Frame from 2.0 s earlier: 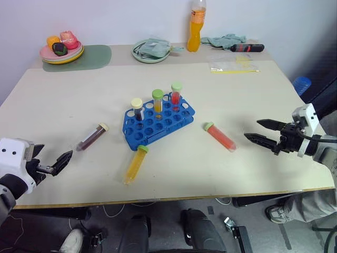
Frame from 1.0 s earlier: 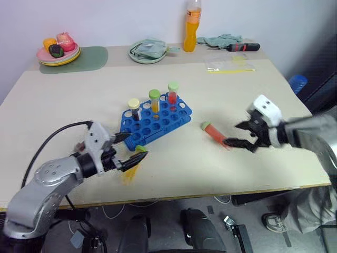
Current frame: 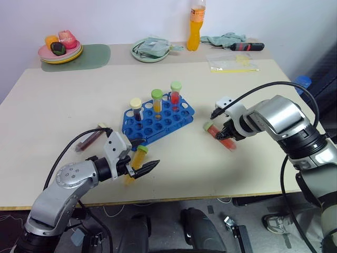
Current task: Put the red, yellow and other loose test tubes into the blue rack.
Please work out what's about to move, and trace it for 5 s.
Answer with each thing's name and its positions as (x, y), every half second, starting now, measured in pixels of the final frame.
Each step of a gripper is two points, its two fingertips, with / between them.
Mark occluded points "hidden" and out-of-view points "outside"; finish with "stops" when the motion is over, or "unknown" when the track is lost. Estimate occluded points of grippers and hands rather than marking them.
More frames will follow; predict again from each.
red test tube with green cap: (220, 137) (208, 116) (193, 90) (187, 96) (185, 99) (181, 104) (185, 108) (185, 108) (188, 108) (191, 108) (191, 108)
yellow test tube with green cap: (135, 165) (135, 165) (135, 165) (135, 165) (134, 165) (133, 166) (135, 165) (135, 165) (137, 165) (140, 159) (140, 136)
left gripper: (146, 140)/(160, 160) (141, 135)/(156, 154) (132, 129)/(148, 146) (132, 128)/(148, 145) (132, 127)/(148, 144) (132, 127)/(148, 144) (127, 122)/(146, 138) (133, 148)/(152, 158) (125, 164)/(149, 170) (130, 158)/(148, 164) (132, 134)/(148, 139)
right gripper: (216, 137)/(226, 130) (203, 116)/(214, 112) (187, 88)/(199, 87) (182, 94)/(193, 93) (179, 96)/(191, 94) (175, 101)/(189, 96) (182, 119)/(198, 101) (187, 147)/(191, 119) (184, 156)/(186, 127) (184, 158)/(186, 130) (188, 157)/(192, 131)

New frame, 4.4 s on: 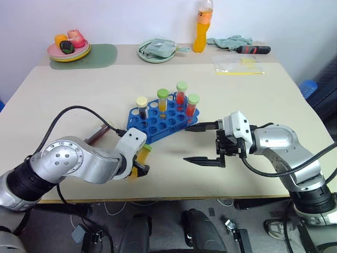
yellow test tube with green cap: (140, 163) (140, 140) (141, 117) (146, 98) (167, 105) (177, 107) (175, 108) (174, 108) (174, 111) (172, 116) (171, 116)
left gripper: (130, 163)/(147, 169) (132, 139)/(148, 144) (134, 114)/(148, 118) (142, 92)/(153, 95) (164, 100)/(175, 104) (174, 102)/(185, 107) (172, 103)/(183, 107) (171, 103)/(183, 106) (169, 107)/(181, 110) (160, 108)/(179, 120) (120, 111)/(143, 125)
right gripper: (183, 159)/(184, 130) (187, 157)/(191, 130) (192, 156)/(198, 131) (195, 154)/(203, 132) (193, 153)/(202, 131) (192, 152)/(202, 131) (191, 152)/(201, 131) (190, 153)/(199, 131) (188, 153)/(198, 132) stops

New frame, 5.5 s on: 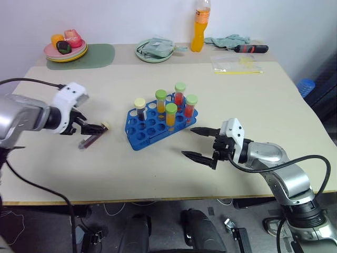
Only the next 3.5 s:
dark test tube with cream cap: (95, 136) (91, 128) (88, 96) (142, 111) (156, 121) (155, 121) (153, 121) (152, 122)
left gripper: (87, 120)/(105, 130) (86, 119)/(98, 127) (86, 94)/(96, 100) (137, 108)/(149, 113) (150, 117)/(161, 122) (149, 118)/(160, 122) (148, 118)/(159, 123) (147, 118)/(157, 124)

